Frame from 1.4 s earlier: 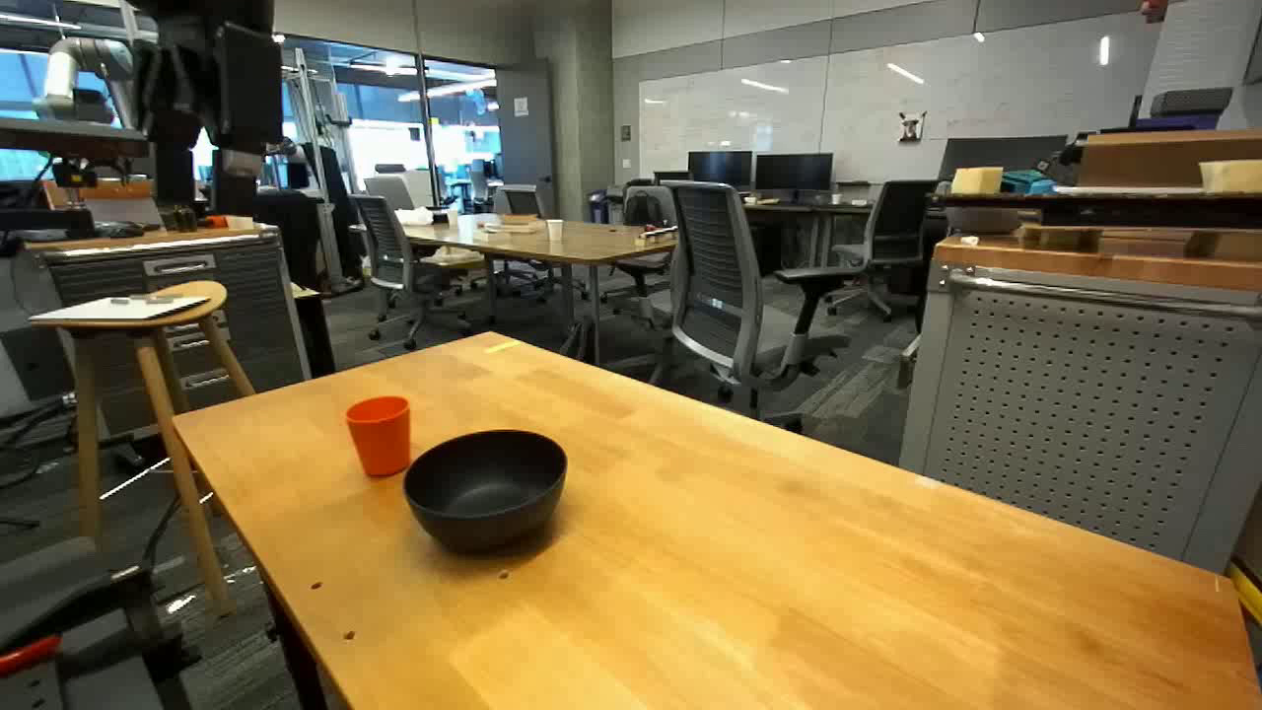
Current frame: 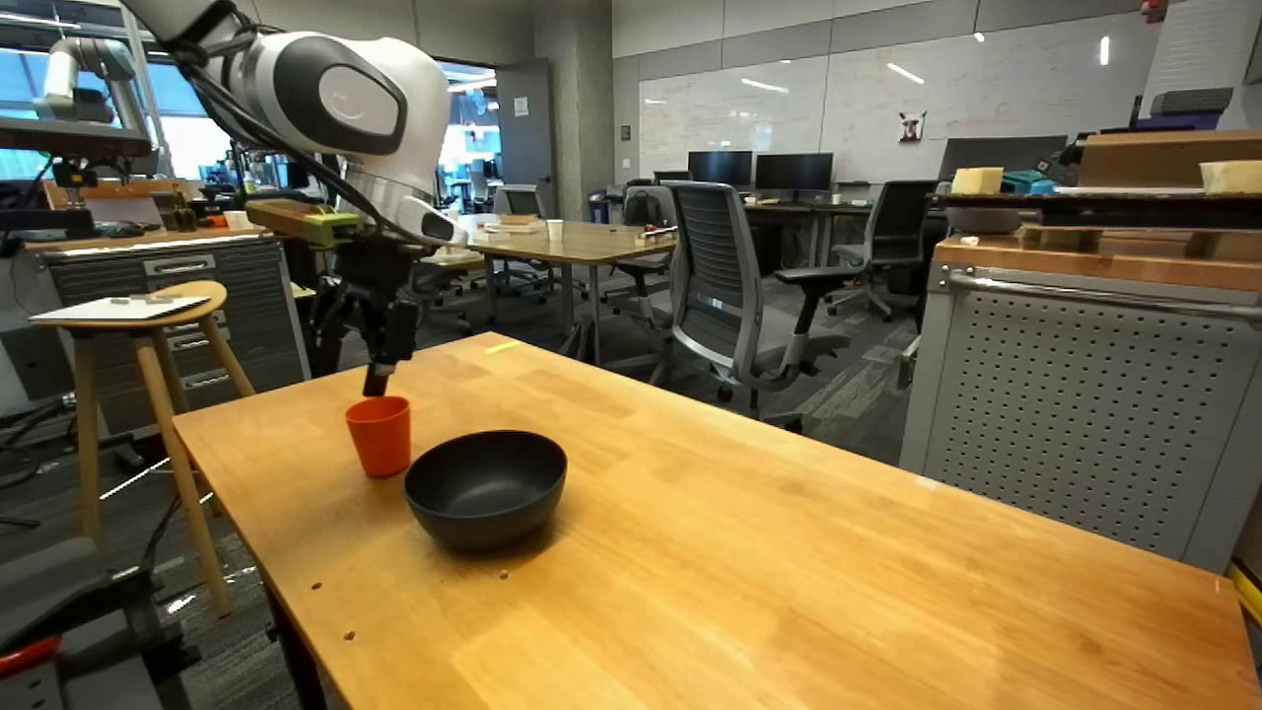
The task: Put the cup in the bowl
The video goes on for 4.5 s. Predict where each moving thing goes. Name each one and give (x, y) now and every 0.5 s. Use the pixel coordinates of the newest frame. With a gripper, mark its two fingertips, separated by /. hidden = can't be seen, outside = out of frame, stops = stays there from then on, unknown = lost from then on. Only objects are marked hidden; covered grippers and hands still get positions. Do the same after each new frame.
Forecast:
orange cup: (381, 436) (385, 435) (389, 434) (400, 427) (441, 391) (470, 384) (470, 433) (463, 466) (463, 479) (463, 479)
gripper: (372, 396)/(326, 374) (410, 415)/(372, 394) (422, 445)/(394, 428) (414, 445)/(407, 440) (432, 417)/(429, 415) (483, 369)/(482, 367) (465, 443)/(465, 441) (460, 475)/(460, 464) (476, 451)/(473, 421) (452, 332)/(429, 322)

